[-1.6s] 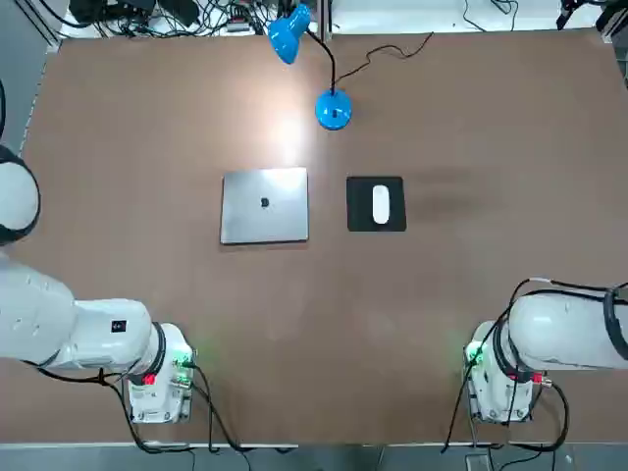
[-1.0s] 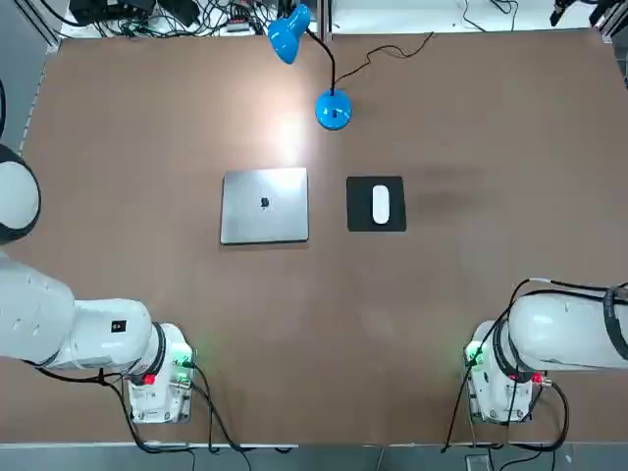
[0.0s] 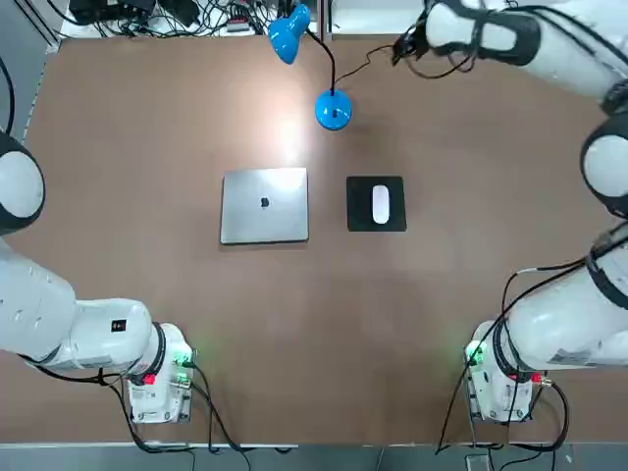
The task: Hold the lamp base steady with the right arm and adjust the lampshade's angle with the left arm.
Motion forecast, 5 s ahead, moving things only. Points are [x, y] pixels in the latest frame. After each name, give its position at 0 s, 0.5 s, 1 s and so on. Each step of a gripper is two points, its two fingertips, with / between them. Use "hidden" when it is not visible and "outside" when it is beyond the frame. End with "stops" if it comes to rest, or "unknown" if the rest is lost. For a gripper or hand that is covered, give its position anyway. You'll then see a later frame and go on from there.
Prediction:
left gripper: outside outside outside outside outside [277, 21]/[292, 9] [292, 28]/[299, 7] [292, 28]/[299, 8] [294, 31]/[300, 9] stops
right gripper: [394, 65]/[409, 55] [358, 80]/[372, 72] [328, 92]/[341, 86] [327, 94]/[337, 87] stops

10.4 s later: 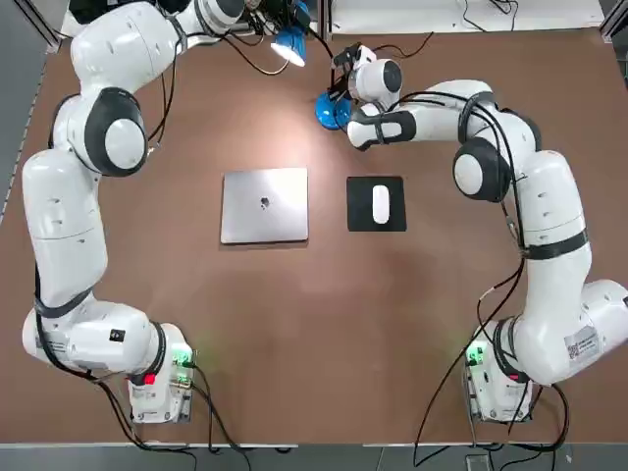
left gripper: [309, 26]/[294, 17] [310, 23]/[293, 17] [310, 21]/[292, 17] [309, 19]/[290, 17] [304, 12]/[284, 18] [298, 7]/[279, 17] outside outside outside outside outside
right gripper: [331, 95]/[335, 89] [331, 95]/[335, 89] [331, 95]/[335, 89] [331, 95]/[335, 89] [331, 95]/[335, 89] [330, 95]/[335, 89] [330, 96]/[335, 89] [327, 97]/[335, 89] [337, 102]/[344, 91] [397, 81]/[413, 73] [468, 53]/[497, 50]

